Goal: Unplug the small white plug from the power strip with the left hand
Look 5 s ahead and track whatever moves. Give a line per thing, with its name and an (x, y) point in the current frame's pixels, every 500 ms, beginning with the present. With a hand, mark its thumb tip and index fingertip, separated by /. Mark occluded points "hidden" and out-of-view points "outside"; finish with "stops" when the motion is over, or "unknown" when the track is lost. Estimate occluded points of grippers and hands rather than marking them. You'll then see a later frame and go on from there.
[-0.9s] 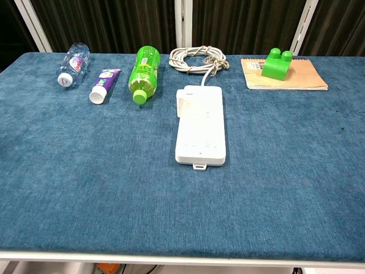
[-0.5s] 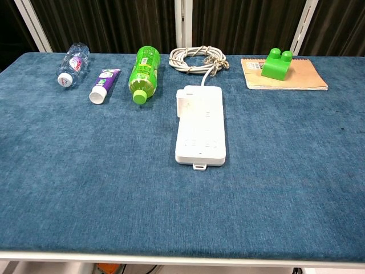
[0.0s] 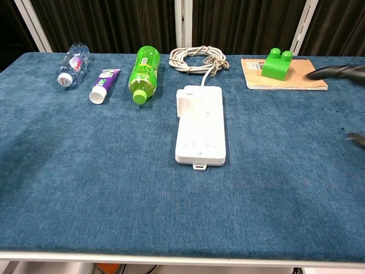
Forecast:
small white plug: (189, 103) (189, 103) (189, 103) (189, 103) (189, 103) (190, 102) (190, 101) (189, 101) (189, 97) (187, 86) (159, 80)
left hand: outside (81, 95)/(110, 47) (140, 107)/(167, 69) (175, 113)/(198, 86) (188, 115)/(202, 99) (192, 113)/(203, 96) (192, 108)/(200, 92) (191, 106)/(197, 90) (190, 97)/(193, 84) (189, 81)/(187, 72) (160, 74)/(155, 64)
right hand: (347, 135)/(306, 76) (230, 162)/(189, 124) (226, 169)/(188, 131) (224, 172)/(188, 135) (225, 171)/(188, 135) (223, 169)/(188, 135) (222, 168)/(186, 135) (221, 168)/(186, 135) (221, 168)/(186, 135) (222, 168)/(187, 135) (228, 163)/(191, 128)

